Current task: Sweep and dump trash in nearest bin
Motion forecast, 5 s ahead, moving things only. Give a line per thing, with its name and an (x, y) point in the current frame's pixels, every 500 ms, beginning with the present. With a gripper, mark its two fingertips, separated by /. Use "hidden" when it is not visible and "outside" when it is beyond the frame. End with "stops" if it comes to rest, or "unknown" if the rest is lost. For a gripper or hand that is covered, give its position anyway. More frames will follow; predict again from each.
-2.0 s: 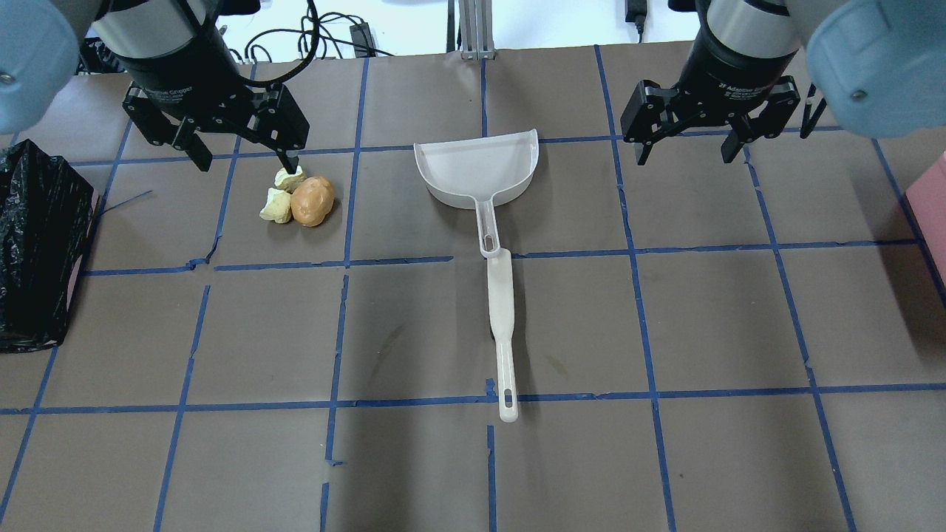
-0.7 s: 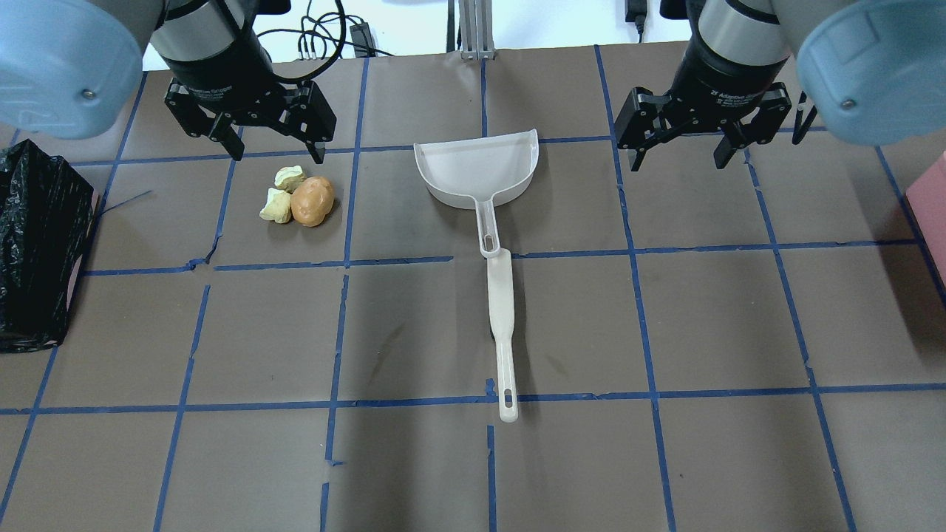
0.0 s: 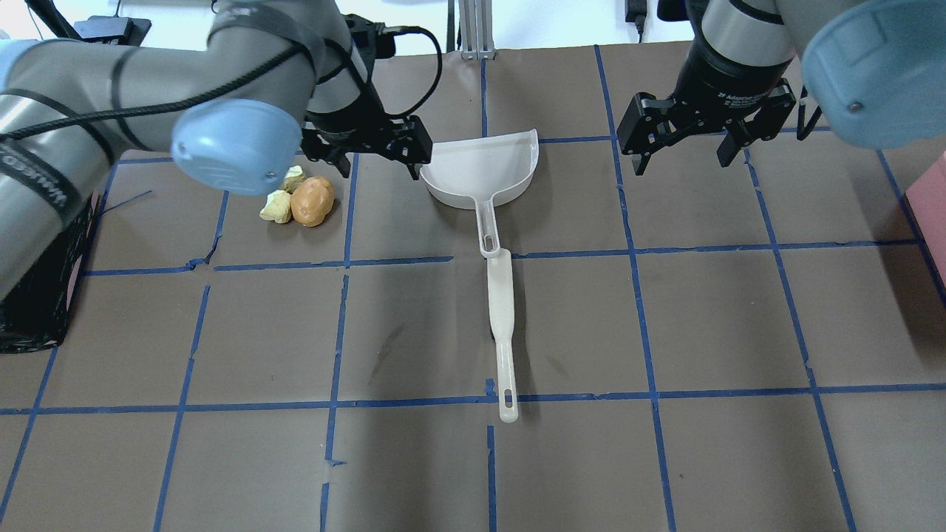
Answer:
white dustpan: (477, 176) (477, 176) (477, 176) (477, 176) (477, 176) (477, 176) (494, 171) (474, 150) (434, 127) (389, 124) (324, 133)
robot's left gripper: (351, 174)/(414, 175) (422, 197)/(481, 199) (441, 217)/(496, 217) (456, 230)/(509, 228) (465, 236)/(516, 234) (474, 240)/(511, 239) (484, 234)/(503, 234) (471, 215)/(490, 214) (406, 183)/(426, 183) (331, 180)/(351, 184) (240, 184)/(257, 192)
robot's right gripper: (639, 168)/(718, 161) (639, 170)/(718, 164) (640, 171)/(719, 164) (640, 171)/(719, 165) (641, 171)/(720, 164) (641, 171)/(720, 164) (641, 171)/(719, 165) (638, 176)/(716, 171) (630, 189)/(707, 188) (592, 210)/(666, 208) (530, 260)/(599, 255)

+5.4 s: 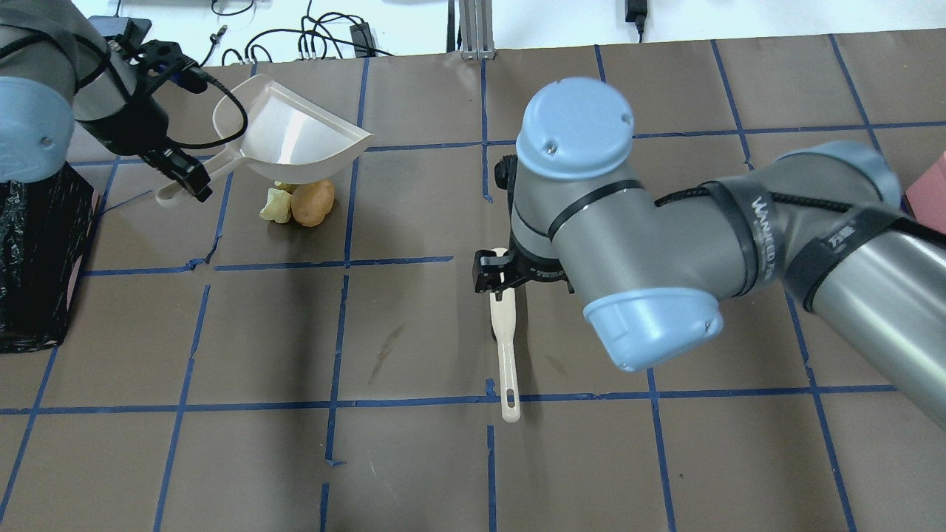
white dustpan: (276, 139) (231, 155) (186, 170) (171, 175) (172, 182) (175, 191) (178, 200) (187, 209) (191, 212) stops
white hand brush: (504, 328) (505, 328) (507, 328) (507, 328) (502, 327) (492, 305) (489, 276) (489, 254) (431, 239) (394, 241) (364, 246)
robot's left gripper: (168, 194)/(182, 205) (98, 204)/(107, 218) (67, 205)/(74, 221) (59, 192)/(63, 209) (66, 194)/(68, 211) (73, 197)/(73, 213) (75, 204)/(74, 220) (89, 213)/(88, 228) (95, 216)/(93, 231) stops
robot's right gripper: (493, 310)/(559, 303) (486, 355)/(545, 346) (480, 376)/(535, 367) (484, 379)/(531, 371) (499, 377)/(516, 375) (496, 360)/(512, 357) (482, 321)/(500, 320) (468, 295)/(486, 299) (406, 262)/(421, 269) (361, 281)/(375, 286) (335, 287)/(349, 290)

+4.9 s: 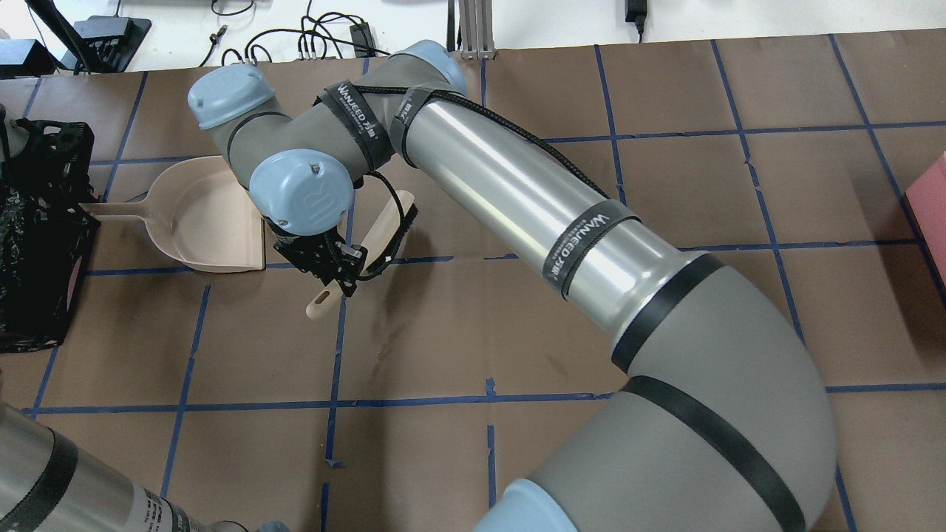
white dustpan: (198, 213) (200, 212) (202, 211) (203, 211) (203, 210) (203, 210) (203, 210) (204, 210) (209, 210) (214, 206) (199, 194)
white hand brush: (367, 247) (349, 242) (335, 233) (322, 223) (298, 215) (264, 210) (245, 204) (247, 201) (268, 201) (316, 177) (382, 192)
brown bread roll: hidden (312, 201) (312, 201) (312, 201) hidden hidden (222, 199) (222, 197) (231, 200) (235, 197) (220, 183)
pale yellow bread chunk: hidden hidden hidden hidden hidden (219, 222) (205, 235) (204, 236) (212, 236) (217, 232) (205, 221)
robot's right gripper: (338, 288)/(352, 292) (323, 281)/(338, 284) (315, 273)/(330, 274) (306, 258)/(320, 260) (288, 249)/(303, 250) (268, 249)/(284, 246) (254, 239)/(270, 233) (263, 235)/(278, 229) (285, 240)/(300, 234) (327, 223)/(343, 218) (396, 218)/(413, 215)

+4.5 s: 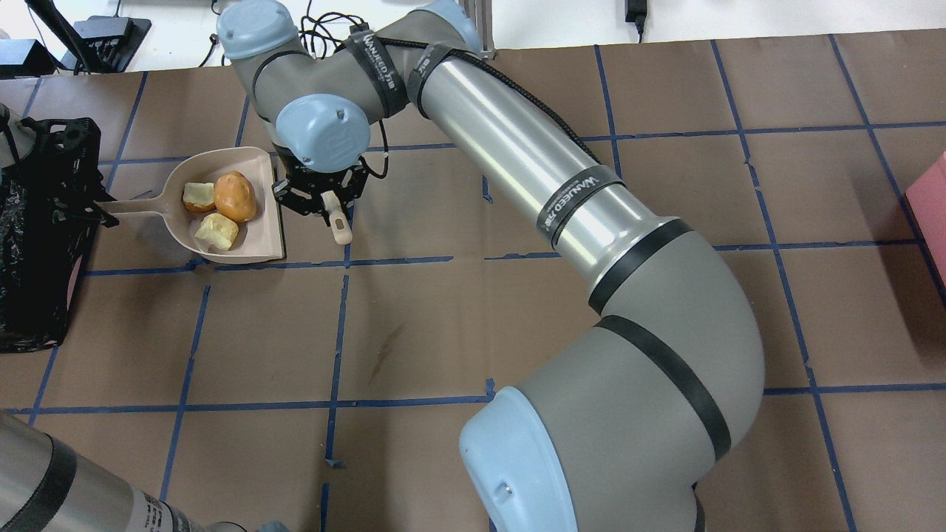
white dustpan: (214, 205) (199, 193) (175, 178) (104, 162) (21, 165) hidden hidden hidden hidden hidden hidden
white hand brush: (318, 176) (384, 192) (445, 226) (482, 282) (501, 313) (500, 331) (487, 333) (479, 330) (482, 330) (493, 337) (499, 340)
brown bread roll: (235, 197) (219, 183) (195, 166) (115, 149) (35, 142) hidden hidden hidden hidden hidden hidden
pale yellow bread chunk: (200, 197) (183, 186) (157, 175) (78, 166) (0, 164) hidden hidden hidden hidden hidden hidden
pale yellow bread chunk: (217, 232) (204, 221) (184, 205) (113, 188) (40, 183) hidden hidden hidden hidden (7, 259) (5, 264)
robot's left gripper: (119, 214)/(118, 229) (110, 208)/(111, 224) (72, 212)/(75, 226) outside/(4, 224) outside outside outside outside outside outside outside
robot's right gripper: (329, 222)/(345, 217) (398, 219)/(415, 216) (453, 290)/(471, 287) (488, 346)/(506, 344) (496, 361)/(514, 360) (496, 382)/(513, 380) (484, 384)/(501, 382) (476, 378)/(495, 376) (485, 382)/(502, 380) (484, 384)/(502, 382) (469, 387)/(515, 383)

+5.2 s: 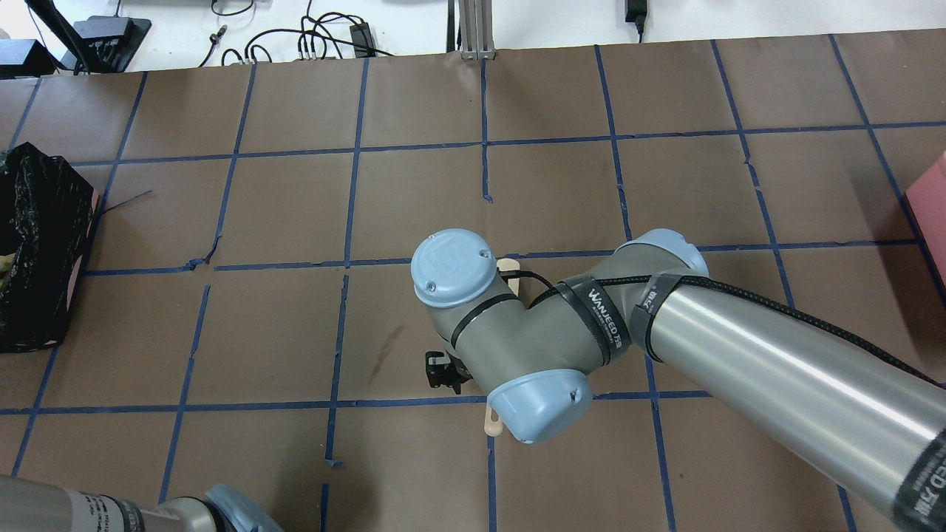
white dustpan: hidden hidden hidden (5, 159) (76, 128) (210, 117) (283, 112) (388, 108) (453, 119) (474, 129) (491, 141)
robot's left gripper: outside outside outside outside outside (138, 153)/(150, 164) (250, 150)/(266, 157) (339, 153)/(357, 157) (410, 166)/(428, 170) (447, 188)/(465, 191) (467, 196)/(486, 197)
robot's right gripper: (462, 386)/(521, 380) (464, 361)/(524, 355) (495, 280)/(562, 271) (569, 195)/(641, 185) (623, 165)/(697, 156) (640, 172)/(714, 164) (658, 170)/(731, 157) stops

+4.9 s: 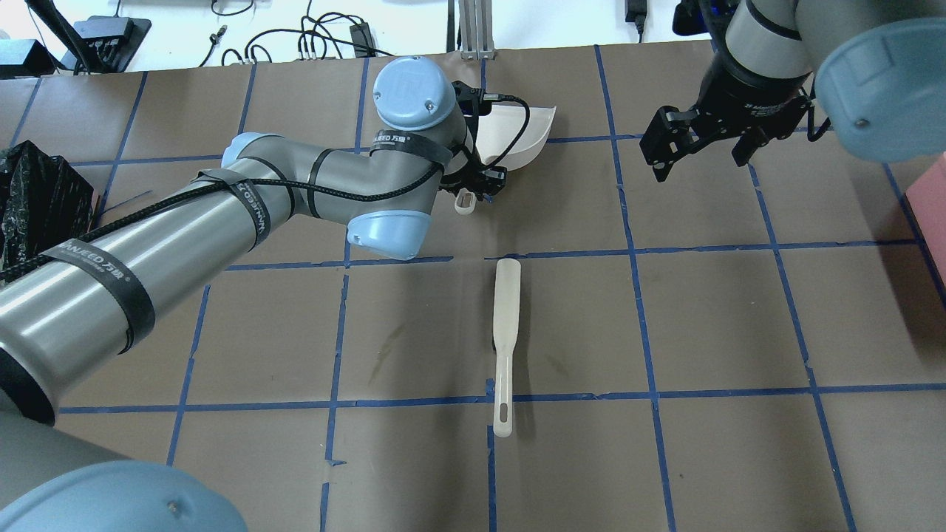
white dustpan: (489, 140) (503, 148) (513, 158) (509, 166) (506, 172) stops
robot's left gripper: (465, 195)/(483, 196) (481, 205)/(500, 206) (491, 215)/(510, 217) (487, 225)/(506, 226) (471, 215)/(506, 218) (387, 180)/(442, 181) (309, 184)/(370, 184) (249, 176)/(323, 174) (201, 156)/(280, 156) stops

